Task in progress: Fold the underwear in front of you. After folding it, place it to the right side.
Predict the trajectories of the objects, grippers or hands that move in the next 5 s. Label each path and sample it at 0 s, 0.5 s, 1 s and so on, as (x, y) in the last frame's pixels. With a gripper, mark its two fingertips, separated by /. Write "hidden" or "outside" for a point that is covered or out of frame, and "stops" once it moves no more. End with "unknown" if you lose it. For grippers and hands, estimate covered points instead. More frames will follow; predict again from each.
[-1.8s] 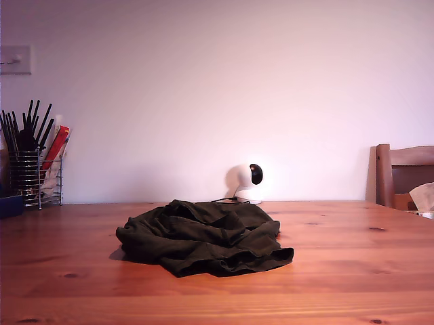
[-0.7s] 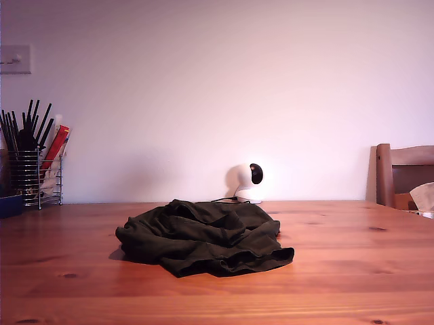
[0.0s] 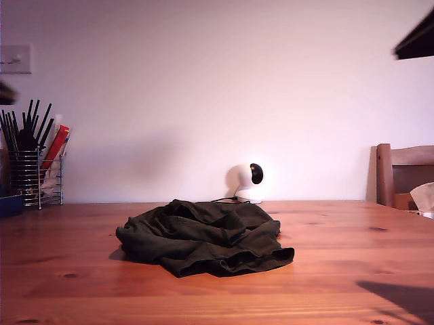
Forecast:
robot's left gripper: (8, 101)/(8, 101) (82, 140)/(83, 140) (114, 162)/(114, 162) (113, 163)/(113, 163) (115, 160)/(116, 160) (116, 160)/(116, 160) (116, 160)/(116, 160) (111, 164)/(112, 164) (123, 152)/(124, 152) (147, 187)/(154, 185) (192, 202)/(193, 213)
robot's right gripper: (400, 52)/(401, 53) (297, 79)/(311, 99) (239, 153)/(264, 166) (223, 191)/(248, 196) (222, 209)/(246, 211) (223, 235)/(247, 237) (214, 232)/(224, 232) (210, 164)/(211, 164) (216, 147)/(217, 147) (210, 164)/(224, 166) (216, 206)/(229, 208)

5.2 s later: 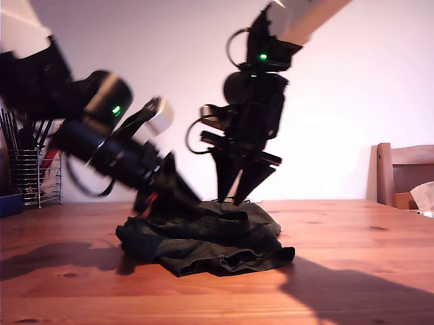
dark olive underwear: (204, 238) (204, 238) (204, 238) (202, 237) (199, 226) (196, 205) (194, 195) (192, 185) (212, 220) (231, 254) (237, 265)
robot's left gripper: (202, 202)/(204, 214) (201, 209)/(202, 220) (200, 230)/(201, 241) (196, 243)/(196, 244) (201, 186)/(201, 187) (200, 146)/(200, 147) (183, 130)/(183, 131) (192, 114)/(192, 113) (242, 91)/(243, 88) (242, 121)/(250, 106) (166, 150)/(177, 142)
robot's right gripper: (223, 204)/(236, 207) (225, 202)/(239, 204) (225, 201)/(239, 204) (225, 201)/(238, 204) (229, 203)/(242, 206) (241, 169)/(255, 174) (253, 170)/(269, 175) (300, 172)/(315, 176) (298, 171)/(313, 175) (289, 168)/(304, 173) (262, 165)/(281, 171)

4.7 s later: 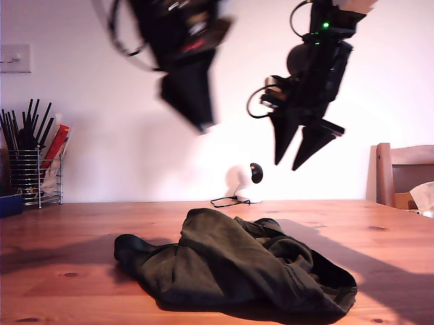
dark olive underwear: (237, 265) (237, 265) (237, 265) (235, 266) (231, 268) (233, 262) (242, 246) (251, 230) (255, 223) stops
robot's left gripper: (205, 133)/(214, 124) (166, 150)/(177, 142) (168, 149)/(179, 141) (168, 149)/(179, 141) (168, 149)/(179, 141) (166, 149)/(177, 141) (165, 158)/(177, 152) (162, 227)/(175, 221) (156, 216)/(175, 205) (166, 229)/(186, 217) (175, 236)/(194, 227)
robot's right gripper: (279, 167)/(295, 172) (260, 189)/(280, 195) (261, 226)/(281, 231) (249, 225)/(263, 229) (253, 228)/(259, 230) (247, 228)/(248, 228) (242, 171)/(243, 171) (255, 125)/(256, 125) (258, 125)/(259, 125) stops

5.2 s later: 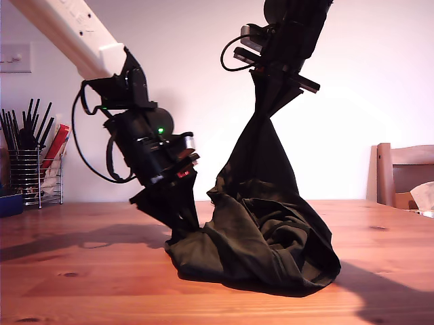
dark olive underwear: (256, 222) (252, 217) (229, 209) (197, 177) (187, 145) (186, 123) (194, 175) (207, 173) (204, 174) (200, 181) (199, 185)
robot's left gripper: (185, 236)/(198, 230) (178, 237)/(178, 236) (166, 182)/(167, 182) (139, 126)/(139, 126) (137, 70)/(137, 70) (134, 48)/(134, 48) (133, 117)/(133, 117) (152, 128)/(153, 128) (156, 113)/(156, 113) (149, 132)/(150, 132) (143, 141)/(143, 141)
robot's right gripper: (258, 125)/(260, 125) (264, 125)/(266, 125) (268, 123)/(269, 123) (265, 118)/(266, 119) (261, 100)/(262, 100) (263, 75)/(264, 75) (270, 97)/(271, 97) (265, 94)/(266, 94) (259, 126)/(260, 126) (259, 134)/(260, 134) (263, 150)/(264, 150)

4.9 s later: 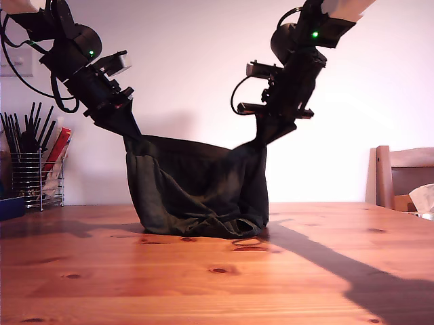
dark olive underwear: (198, 186) (201, 182) (176, 168) (175, 207) (170, 231) (162, 247) (154, 263) (153, 266) stops
robot's left gripper: (143, 141)/(143, 141) (139, 150)/(140, 150) (120, 94)/(121, 94) (68, 195)/(69, 195) (49, 220)/(50, 219) (28, 246)/(36, 242) (44, 224)/(66, 200) (86, 162)/(103, 154) (118, 224)/(130, 231) (136, 219)/(147, 220) (142, 239)/(148, 239)
robot's right gripper: (260, 148)/(261, 148) (278, 133)/(279, 133) (273, 147)/(274, 147) (298, 136)/(299, 136) (320, 220)/(321, 220) (335, 245)/(352, 248) (294, 196)/(315, 205) (274, 170)/(293, 180) (265, 160)/(283, 170) (267, 160)/(285, 170) (271, 158)/(288, 168)

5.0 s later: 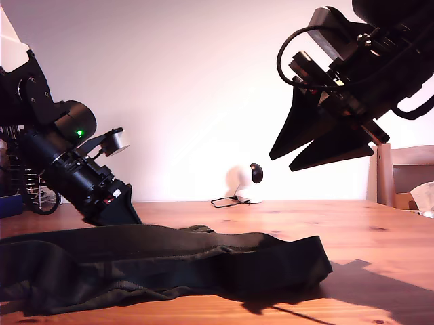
dark olive underwear: (153, 266) (146, 258) (133, 250) (103, 244) (101, 244) (100, 244) (102, 244) (105, 244) (125, 228) (148, 209) (167, 194)
robot's left gripper: (142, 239)/(148, 239) (152, 224)/(152, 224) (98, 193)/(99, 193) (64, 165)/(65, 165) (65, 165)/(65, 165) (65, 165)/(66, 165) (68, 164)/(68, 164) (71, 164)/(71, 164) (84, 159)/(84, 159) (80, 152)/(80, 153) (99, 123)/(99, 123)
robot's right gripper: (271, 158)/(288, 168) (270, 157)/(288, 167) (267, 187)/(285, 196) (261, 214)/(281, 225) (230, 201)/(254, 218) (242, 211)/(267, 226) (230, 208)/(254, 221) (241, 247)/(264, 255) (271, 243)/(272, 243) (268, 185)/(269, 185) (289, 182)/(290, 182)

